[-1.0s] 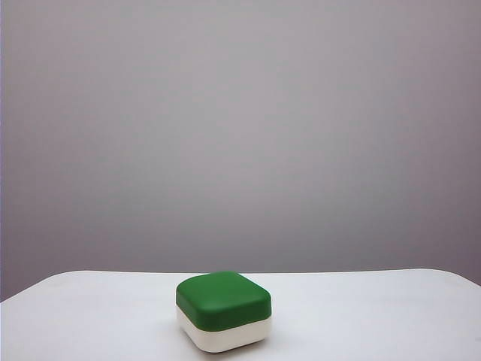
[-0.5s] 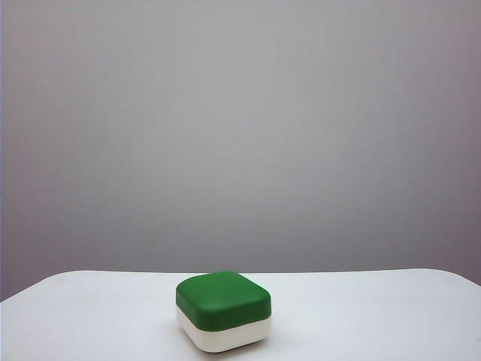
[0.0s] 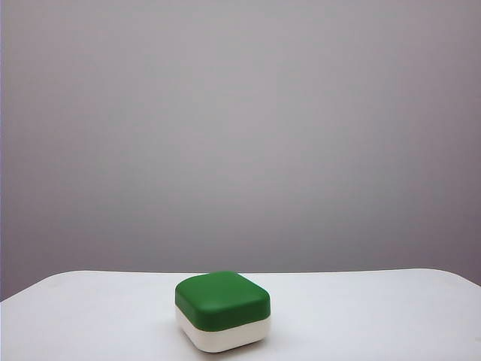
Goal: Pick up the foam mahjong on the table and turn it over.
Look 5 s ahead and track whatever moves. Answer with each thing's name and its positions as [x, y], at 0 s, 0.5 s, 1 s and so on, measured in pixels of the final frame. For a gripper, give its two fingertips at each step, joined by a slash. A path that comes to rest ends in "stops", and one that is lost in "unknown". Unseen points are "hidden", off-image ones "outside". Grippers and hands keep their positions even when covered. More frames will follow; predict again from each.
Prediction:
green and white foam mahjong tile: [223, 311] [223, 311] [223, 311] [223, 311] [219, 312] [278, 290] [323, 287] [266, 296] [259, 298] [302, 274] [272, 296]
robot's left gripper: outside outside [54, 120]/[54, 120] [57, 122]/[57, 122] stops
robot's right gripper: outside [345, 131]/[346, 131] [261, 228]/[276, 242] [249, 268]/[266, 281] [228, 288]/[245, 300] [280, 268]/[282, 268] [340, 265]/[342, 265] [251, 276]/[269, 266] [237, 278]/[255, 270] [295, 246]/[296, 244] [245, 289]/[247, 286]

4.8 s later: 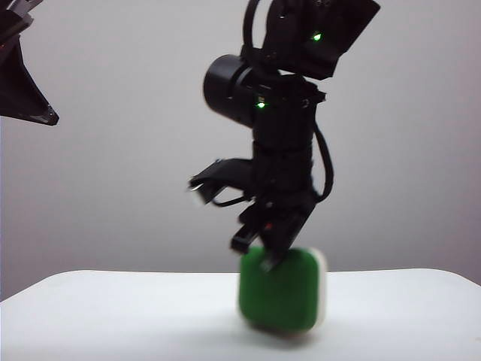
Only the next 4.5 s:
green and white foam mahjong tile: [283, 290] [255, 305] [231, 316] [227, 321] stops
robot's left gripper: [59, 122]/[59, 122] [59, 122]/[59, 122] [59, 123]/[59, 123] [44, 139]/[44, 139] outside outside outside outside outside outside
robot's right gripper: [273, 263]/[274, 262] [190, 307]/[215, 289] [174, 222]/[201, 216] [269, 203]/[276, 206] [347, 95]/[349, 97] outside outside outside outside outside

